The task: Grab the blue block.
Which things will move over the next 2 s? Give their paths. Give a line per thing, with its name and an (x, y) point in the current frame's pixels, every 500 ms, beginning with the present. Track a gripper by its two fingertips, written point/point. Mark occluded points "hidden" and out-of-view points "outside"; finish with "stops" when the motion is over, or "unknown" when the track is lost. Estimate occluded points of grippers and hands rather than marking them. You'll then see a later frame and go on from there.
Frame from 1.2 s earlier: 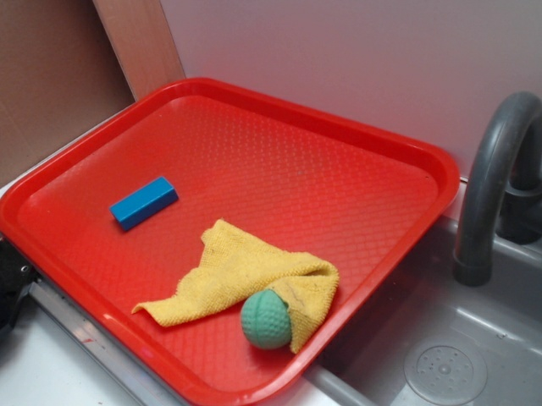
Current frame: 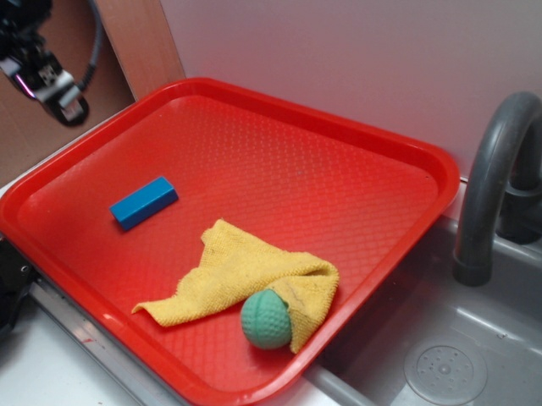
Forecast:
blue block: (144, 204) (144, 204) (145, 206) (122, 156) (83, 67)
robot's right gripper: (49, 100)/(78, 118) (126, 175)/(153, 200) (154, 193)/(176, 219) (136, 178)/(154, 200) (91, 58)/(121, 66)

